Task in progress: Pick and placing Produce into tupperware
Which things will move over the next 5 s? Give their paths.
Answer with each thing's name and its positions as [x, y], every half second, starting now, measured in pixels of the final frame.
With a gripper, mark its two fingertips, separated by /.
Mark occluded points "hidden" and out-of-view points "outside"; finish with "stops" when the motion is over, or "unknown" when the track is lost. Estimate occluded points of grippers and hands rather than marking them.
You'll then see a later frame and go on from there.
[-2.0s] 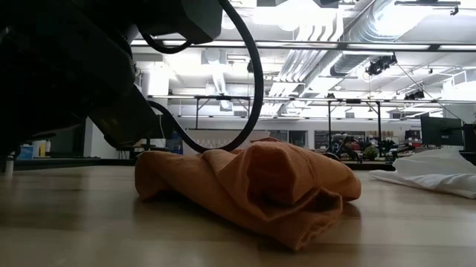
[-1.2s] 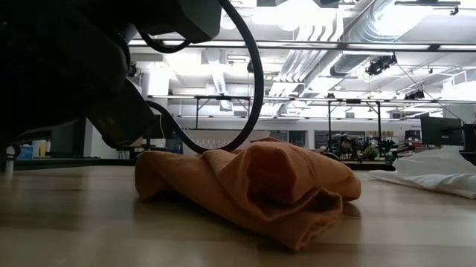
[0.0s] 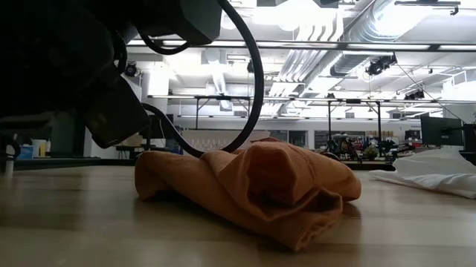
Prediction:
pinkish red produce: hidden [7, 151] [77, 108] hidden hidden hidden hidden hidden hidden hidden hidden
robot's left gripper: outside outside [64, 97]/[68, 94] [177, 70]/[182, 66] [218, 62]/[223, 60] [232, 71]/[235, 69] [227, 98]/[230, 98] [213, 129]/[216, 129] [218, 131]/[221, 131] [218, 132]/[224, 131] [219, 130]/[227, 128]
robot's right gripper: [320, 3]/[320, 3] [319, 7]/[319, 7] [318, 11]/[318, 11] [317, 12]/[317, 12] [317, 10]/[317, 10] [311, 1]/[311, 1] stops

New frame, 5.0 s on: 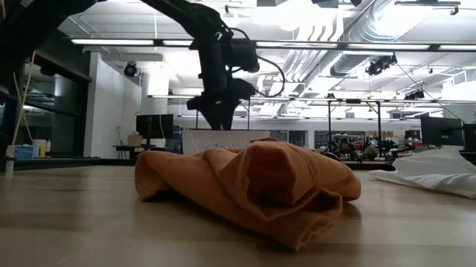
robot's left gripper: [219, 130]/[227, 128] [231, 79]/[239, 75] [203, 16]/[203, 15] outside outside outside outside outside outside outside outside
robot's right gripper: [311, 2]/[311, 2] [319, 3]/[319, 3] outside outside outside outside outside outside outside outside outside

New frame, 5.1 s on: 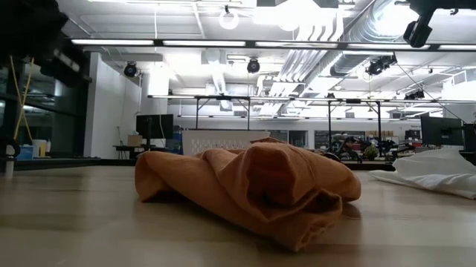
robot's left gripper: outside [43, 2]/[43, 2] [44, 2]/[44, 2] [44, 3]/[44, 2] [44, 3]/[44, 2] [44, 3]/[44, 2] [44, 3]/[44, 3] [44, 3]/[44, 3] [44, 3]/[44, 2] [86, 26]/[86, 26] [112, 45]/[112, 45]
robot's right gripper: outside outside outside [377, 8]/[377, 8] [371, 29]/[371, 29] [367, 72]/[367, 72] stops

